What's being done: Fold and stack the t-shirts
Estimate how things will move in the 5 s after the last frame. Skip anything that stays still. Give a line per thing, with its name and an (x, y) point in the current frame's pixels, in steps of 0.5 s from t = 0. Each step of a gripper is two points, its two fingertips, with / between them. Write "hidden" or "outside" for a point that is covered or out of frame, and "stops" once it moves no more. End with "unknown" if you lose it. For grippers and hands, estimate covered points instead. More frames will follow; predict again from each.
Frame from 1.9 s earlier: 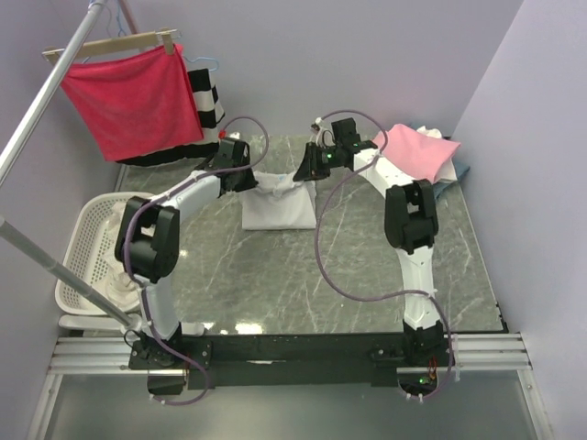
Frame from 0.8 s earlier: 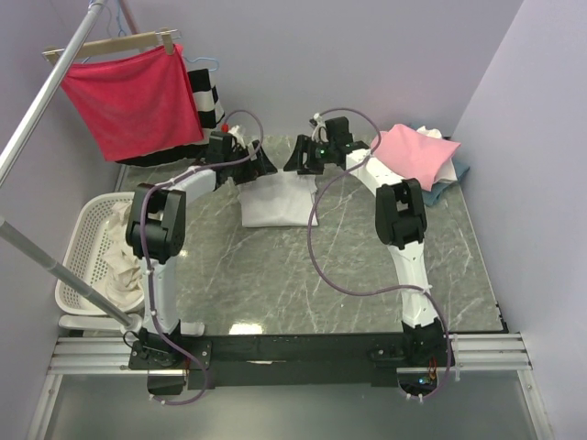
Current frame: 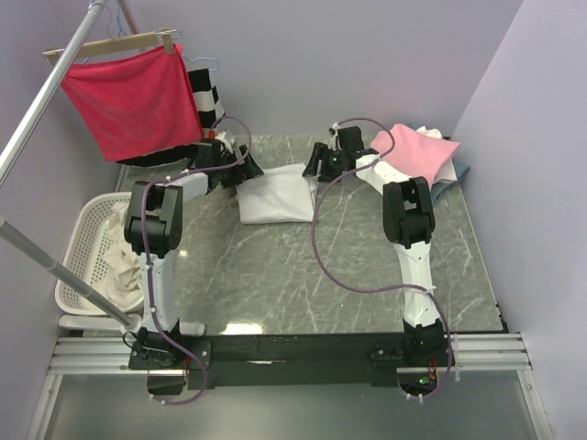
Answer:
folded white t-shirt: (276, 194) (273, 194) (273, 194) (273, 194) (275, 198) (278, 200) (283, 204) (284, 204) (284, 203) (287, 203) (294, 216)
robot's left gripper: (242, 181)/(262, 173) (231, 167)/(253, 159) (229, 191)/(251, 181) (233, 181)/(254, 171) (243, 180)/(252, 175) (249, 174)/(259, 169) (258, 171)/(267, 167) (253, 172)/(270, 165) (248, 191)/(267, 184) (261, 194)/(278, 190) (267, 222)/(270, 221)
robot's right gripper: (304, 176)/(318, 180) (310, 164)/(326, 166) (291, 171)/(305, 172) (288, 173)/(302, 174) (297, 181)/(297, 181) (305, 179)/(305, 179) (318, 195)/(318, 195) (317, 189)/(330, 192) (316, 188)/(330, 190) (308, 199)/(321, 203) (306, 201)/(315, 203)

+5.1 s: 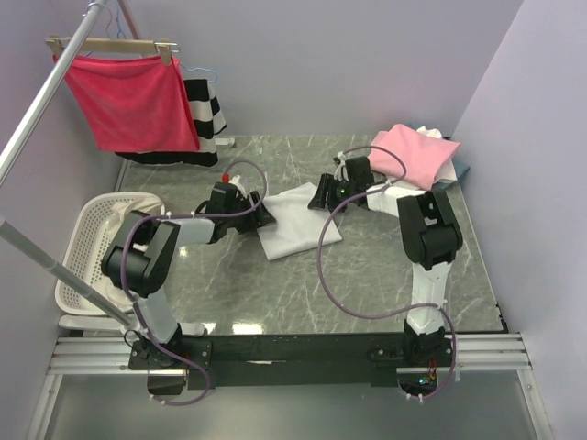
robot's left gripper: (260, 226)/(275, 220) (243, 214)/(265, 206) (252, 208)/(271, 202) (248, 211)/(258, 207) (259, 203)/(265, 200) (250, 201)/(252, 197) (239, 199)/(251, 192) (246, 198)/(264, 193) (251, 218)/(271, 212) (259, 214)/(276, 208) (259, 214)/(276, 209)
robot's right gripper: (309, 207)/(320, 209) (317, 213)/(331, 216) (317, 216)/(330, 218) (317, 219)/(329, 221) (316, 220)/(327, 222) (316, 220)/(327, 222) (315, 219)/(327, 222) (322, 216)/(339, 219) (314, 208)/(328, 213) (302, 219)/(315, 222) (306, 227)/(306, 227)

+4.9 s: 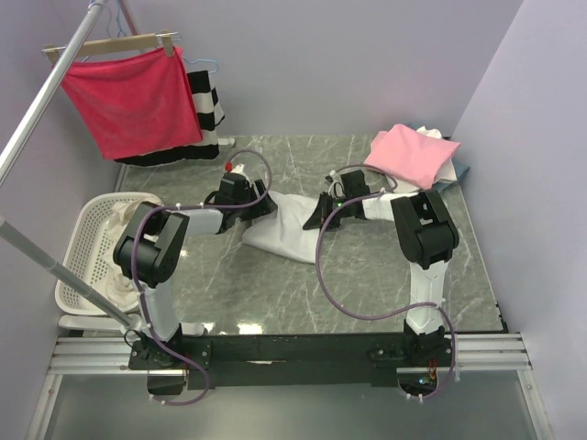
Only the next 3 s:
folded white t-shirt: (285, 226) (304, 190) (352, 144) (392, 147) (409, 149) (410, 152) (414, 153)
robot's left gripper: (260, 213)/(277, 208) (254, 219)/(272, 214) (256, 215)/(275, 211) (260, 214)/(278, 210) (262, 214)/(280, 210) (248, 207)/(273, 201) (230, 192)/(257, 185)
robot's right gripper: (305, 229)/(305, 229) (319, 174)/(319, 174) (381, 130)/(381, 130) (420, 154)/(420, 154) (431, 146)/(448, 158) (419, 159)/(444, 174) (372, 179)/(400, 188)

